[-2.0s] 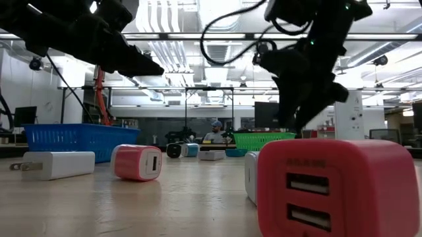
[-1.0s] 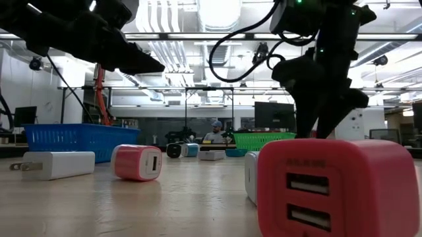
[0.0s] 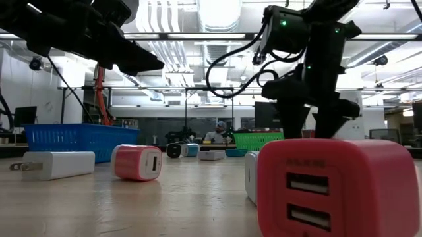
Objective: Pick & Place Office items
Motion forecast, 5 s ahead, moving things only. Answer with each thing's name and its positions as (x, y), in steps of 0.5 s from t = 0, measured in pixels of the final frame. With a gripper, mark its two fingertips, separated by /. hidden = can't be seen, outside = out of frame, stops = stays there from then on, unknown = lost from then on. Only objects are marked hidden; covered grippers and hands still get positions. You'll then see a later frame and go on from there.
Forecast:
robot's right gripper: (289, 148)/(317, 151) (288, 163)/(316, 163) (286, 162)/(312, 162) (286, 162)/(312, 162) (290, 164)/(315, 164) (299, 165)/(309, 164) (301, 166)/(310, 165) (296, 165)/(304, 163) (262, 142)/(269, 140) (242, 119)/(249, 117) (250, 119)/(257, 118)

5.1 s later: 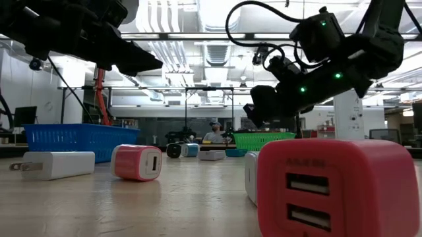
robot's right gripper: (250, 116)/(256, 116) (255, 112)/(261, 111) (255, 116)/(261, 116) (259, 130)/(265, 130) (256, 133)/(262, 133) (259, 135)/(264, 135) (264, 139)/(269, 139) (268, 143)/(273, 143) (269, 145)/(274, 145) (262, 144)/(275, 144) (250, 133)/(261, 133)

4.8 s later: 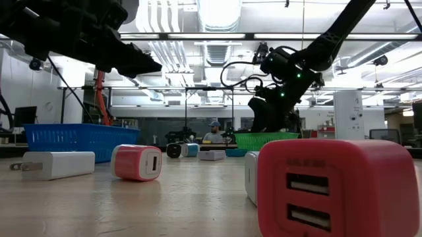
robot's right gripper: (251, 135)/(263, 136) (235, 119)/(246, 118) (219, 96)/(229, 97) (212, 89)/(219, 89) (211, 88)/(215, 88) (215, 72)/(218, 75) (229, 55)/(231, 64) (261, 82)/(258, 89) (290, 125)/(285, 124) (321, 147)/(310, 141) (348, 115)/(333, 117)

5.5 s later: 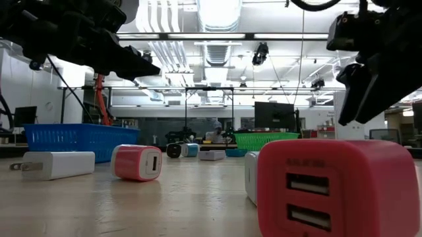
flat white charger: hidden hidden hidden hidden hidden hidden hidden (253, 116) (242, 87) (235, 73) (235, 80)
robot's right gripper: (358, 121)/(343, 123) (364, 132)/(344, 132) (371, 160)/(347, 153) (374, 176)/(348, 166) (361, 172)/(348, 166) (351, 170)/(339, 166) (298, 153)/(292, 149) (243, 114)/(243, 112) (224, 78)/(226, 80) (237, 67)/(236, 72) (234, 71)/(233, 75)

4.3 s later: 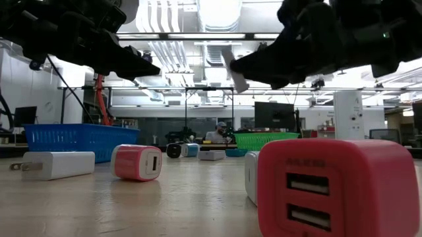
flat white charger: (235, 70) (235, 77) (235, 84) (237, 92) (248, 104) (259, 116) (263, 124) (258, 128) (256, 134) hidden hidden
robot's right gripper: (231, 69)/(230, 73) (236, 67)/(235, 72) (229, 78)/(231, 81) (233, 92)/(237, 93) (248, 101)/(254, 100) (255, 108)/(261, 107) (255, 125)/(261, 124) (254, 130)/(260, 128) (256, 137)/(262, 136) stops

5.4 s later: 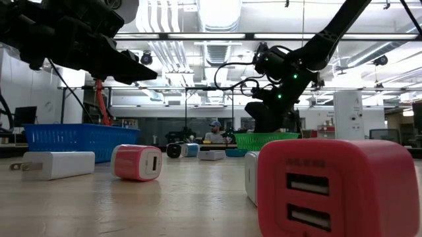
robot's left gripper: (156, 76)/(147, 71) (156, 76)/(147, 71) (156, 76)/(147, 71) (150, 80)/(138, 75) (137, 73)/(116, 63) (128, 72)/(104, 61) (130, 70)/(106, 58) (128, 72)/(105, 59) (137, 102)/(113, 92) (137, 106)/(99, 96) (148, 143)/(112, 143)
robot's right gripper: (256, 139)/(261, 138) (253, 137)/(265, 134) (223, 103)/(235, 102) (210, 81)/(221, 80) (201, 46)/(211, 47) (221, 12)/(227, 20) outside/(279, 12) (324, 20)/(308, 34) (331, 39)/(316, 50) (329, 47)/(315, 57) (329, 46)/(315, 57)

